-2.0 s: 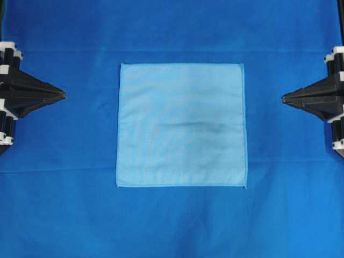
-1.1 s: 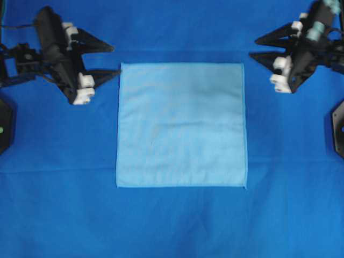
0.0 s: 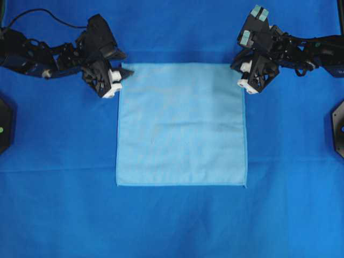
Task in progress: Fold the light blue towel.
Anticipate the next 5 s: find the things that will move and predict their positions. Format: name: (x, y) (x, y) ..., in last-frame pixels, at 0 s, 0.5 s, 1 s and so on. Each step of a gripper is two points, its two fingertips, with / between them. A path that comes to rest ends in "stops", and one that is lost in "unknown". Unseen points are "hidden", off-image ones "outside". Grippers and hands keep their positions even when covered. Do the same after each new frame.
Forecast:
light blue towel: (182, 125) (182, 124) (181, 117) (181, 131) (181, 143) (181, 149) stops
robot's left gripper: (125, 56)/(133, 73) (127, 66)/(128, 70) (127, 56)/(129, 60) (129, 83)/(130, 88) (126, 143)/(126, 148) (130, 170)/(130, 175) (133, 155)/(128, 182) (133, 124)/(130, 157) (130, 103)/(131, 132) (127, 110)/(127, 129) (123, 121)/(123, 126)
robot's right gripper: (231, 70)/(240, 54) (233, 65)/(237, 58) (234, 55)/(238, 47) (236, 83)/(239, 74) (236, 136)/(238, 127) (239, 157)/(240, 147) (233, 167)/(236, 140) (231, 143)/(237, 112) (229, 127)/(238, 100) (231, 129)/(241, 103) (235, 120)/(237, 112)

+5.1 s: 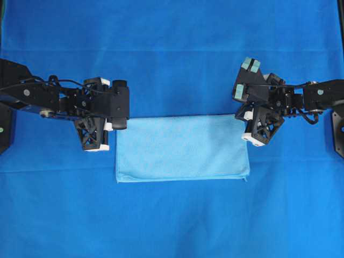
light blue towel: (182, 148) (185, 130) (188, 113) (195, 98) (194, 96) (208, 98) (237, 101) (221, 105) (198, 107) (192, 106) (190, 108)
robot's left gripper: (124, 121)/(123, 126) (128, 111)/(127, 116) (119, 97)/(119, 103) (138, 128)/(137, 134) (189, 162)/(187, 168) (199, 165)/(197, 171) (250, 177)/(249, 183) (214, 171)/(213, 176) (178, 168)/(177, 173) (183, 153)/(176, 186) (177, 131)/(169, 167)
robot's right gripper: (235, 120)/(238, 112) (240, 104)/(244, 94) (257, 85)/(261, 75) (246, 52)/(251, 42) (203, 20)/(208, 9) (194, 18)/(199, 7) (237, 31)/(242, 21) (205, 40)/(209, 30) (183, 41)/(186, 32) (177, 51)/(188, 20) (184, 58)/(194, 26)

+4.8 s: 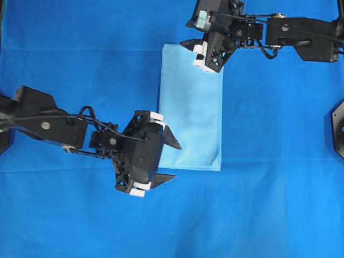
light blue towel: (190, 108) (190, 108) (190, 108) (190, 108) (190, 108) (190, 108) (190, 106) (192, 101) (193, 101) (193, 111) (193, 126)
robot's left gripper: (184, 146)/(175, 180) (155, 97)/(153, 133) (116, 63)/(119, 98) (121, 63)/(125, 98) (152, 35)/(162, 64) (162, 31)/(173, 56) (164, 42)/(170, 55) (167, 47)/(168, 52) (169, 38)/(170, 44) (171, 67)/(172, 73) (166, 133)/(166, 139)
robot's right gripper: (177, 50)/(187, 19) (210, 75)/(219, 42) (257, 89)/(264, 56) (255, 87)/(264, 55) (229, 60)/(243, 33) (214, 60)/(227, 36) (215, 60)/(225, 42) (219, 56)/(224, 47) (221, 47)/(227, 38) (226, 74)/(231, 63) (230, 116)/(234, 105)

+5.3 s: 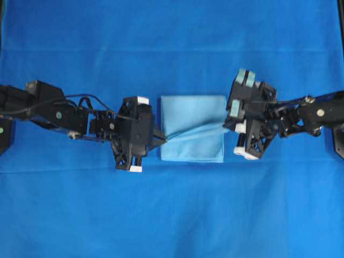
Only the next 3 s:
robot's left gripper: (163, 140)/(163, 146) (166, 135)/(163, 155) (163, 124)/(158, 154) (130, 109)/(125, 143) (78, 93)/(74, 128) (56, 93)/(53, 125) (56, 90)/(54, 122)
robot's right gripper: (226, 128)/(229, 117) (218, 144)/(226, 115) (220, 149)/(226, 118) (249, 132)/(256, 96) (288, 122)/(291, 86) (293, 118)/(295, 85) (292, 118)/(295, 85)

